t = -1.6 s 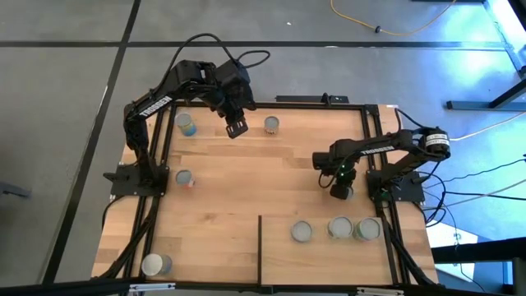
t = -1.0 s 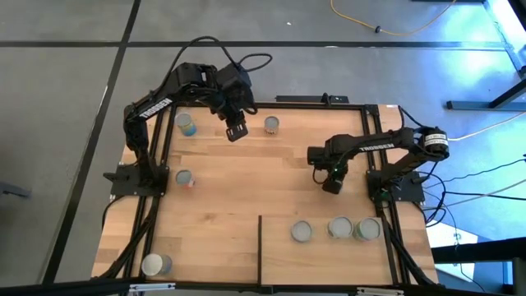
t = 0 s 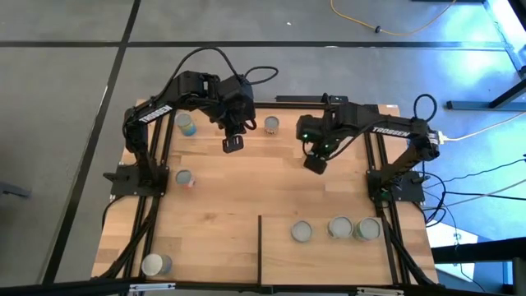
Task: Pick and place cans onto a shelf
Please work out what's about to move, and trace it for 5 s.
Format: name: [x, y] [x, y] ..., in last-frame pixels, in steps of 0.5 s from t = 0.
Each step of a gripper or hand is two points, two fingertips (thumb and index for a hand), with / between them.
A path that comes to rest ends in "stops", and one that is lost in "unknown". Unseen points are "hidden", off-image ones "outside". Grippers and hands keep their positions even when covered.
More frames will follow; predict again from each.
small silver-topped can: hidden hidden hidden [283, 215] [285, 219] [283, 224] [283, 226] [290, 226] [296, 225] stops
wide silver-topped can: [302, 231] [302, 231] [302, 231] [302, 231] [303, 233] [304, 233] [305, 234] [313, 234] [318, 234] stops
robot's left gripper: [246, 133]/[246, 133] [246, 135]/[246, 135] [245, 134]/[245, 134] [244, 133]/[244, 133] [244, 133]/[244, 133] [244, 133]/[244, 133] [244, 133]/[244, 133] [244, 141]/[244, 141] [244, 146]/[244, 146] [252, 165]/[252, 165] [284, 193]/[284, 193]
robot's right gripper: [317, 154]/[317, 154] [292, 180]/[292, 180] [291, 196]/[291, 196] [286, 207]/[285, 207] [288, 212]/[288, 211] [285, 218]/[285, 218] [284, 220]/[283, 217] [294, 217]/[293, 216] [292, 217]/[292, 217] [313, 195]/[313, 195] [327, 155]/[327, 154]

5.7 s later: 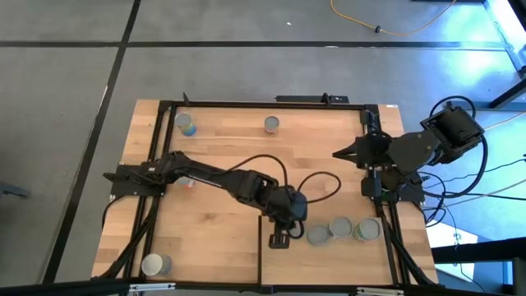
small silver-topped can: [297, 226] [294, 228] [289, 228] hidden hidden hidden [275, 224] stops
robot's left gripper: [295, 228]/[295, 228] [293, 229]/[293, 229] [282, 229]/[282, 229] [272, 234]/[272, 234] [272, 226]/[272, 226] [269, 226]/[269, 226] [267, 203]/[267, 203] [257, 205]/[257, 205] stops
robot's right gripper: [333, 156]/[333, 156] [334, 162]/[334, 162] [334, 164]/[334, 164] [335, 166]/[335, 166] [335, 170]/[335, 170] [340, 194]/[340, 194] [322, 225]/[322, 225] [311, 233]/[311, 233] stops

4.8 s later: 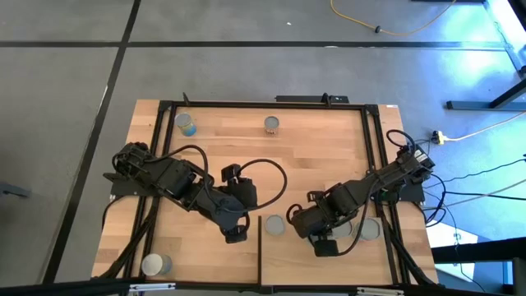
robot's left gripper: [257, 206]/[257, 206] [257, 206]/[257, 206] [257, 206]/[257, 206] [257, 206]/[257, 206] [241, 212]/[241, 212] [229, 219]/[230, 224] [235, 198]/[236, 203] [243, 148]/[245, 153] [244, 120]/[246, 124] [247, 109]/[246, 114] [256, 110]/[253, 113]
robot's right gripper: [314, 231]/[314, 231] [311, 230]/[311, 230] [307, 225]/[307, 225] [305, 224]/[305, 224] [300, 217]/[300, 217] [302, 188]/[302, 188] [316, 174]/[316, 174] [334, 156]/[334, 156] [348, 130]/[348, 130] [348, 126]/[348, 126] [349, 119]/[349, 119]

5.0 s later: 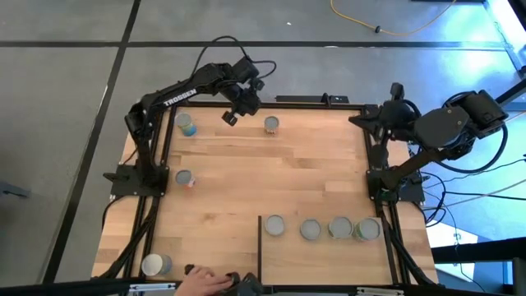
human hand: [231, 284]/[229, 278] outside outside outside outside [220, 271]/[219, 257] [228, 275]/[227, 260] [225, 272]/[222, 256] [217, 271]/[213, 256] outside outside
robot's left gripper: [256, 110]/[253, 113] [259, 114]/[256, 117] [265, 90]/[265, 94] [266, 111]/[267, 113] [254, 118]/[256, 121] [255, 103]/[256, 105] [262, 111]/[262, 113] [260, 114]/[258, 117] [255, 105]/[254, 109] [272, 113]/[272, 117] [271, 123]/[271, 127]
robot's right gripper: [349, 119]/[349, 119] [343, 113]/[343, 113] [347, 98]/[347, 98] [350, 85]/[350, 85] [351, 83]/[351, 83] [347, 83]/[347, 83] [345, 83]/[345, 83] [344, 84]/[344, 84] [343, 85]/[344, 84] [343, 84]/[344, 83] [340, 89]/[340, 89]

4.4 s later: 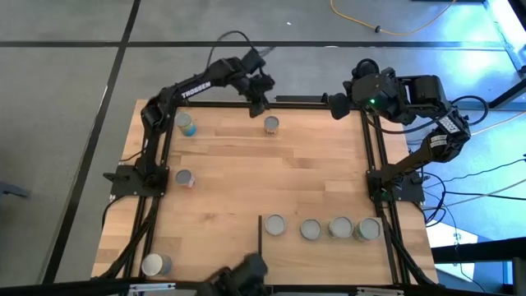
human hand: outside outside outside outside outside [232, 270]/[230, 254] [227, 267]/[224, 252] [218, 261]/[214, 246] [216, 261]/[212, 246] [220, 259]/[217, 243] [219, 257]/[215, 240]
robot's left gripper: [270, 107]/[270, 110] [270, 122]/[270, 126] [265, 128]/[266, 131] [254, 112]/[256, 115] [253, 90]/[255, 92] [259, 109]/[260, 111] [258, 116]/[257, 119] [253, 109]/[251, 112] [251, 95]/[251, 98] [251, 108]/[250, 111] [251, 107]/[249, 110]

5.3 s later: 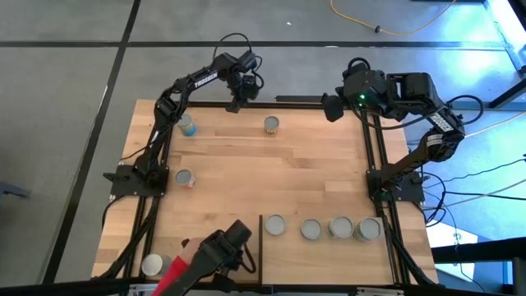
robot's left gripper: [247, 106]/[247, 107] [246, 110]/[246, 110] [244, 100]/[244, 100] [233, 100]/[233, 100] [230, 108]/[230, 108] stops
robot's right gripper: [336, 89]/[336, 89] [320, 94]/[320, 94] [291, 104]/[291, 104] [277, 113]/[277, 113] [273, 123]/[274, 121] [277, 126]/[280, 124] [265, 134]/[267, 132] [270, 131]/[272, 128] [270, 135]/[272, 132] [268, 130]/[270, 127] [269, 128]/[271, 125]

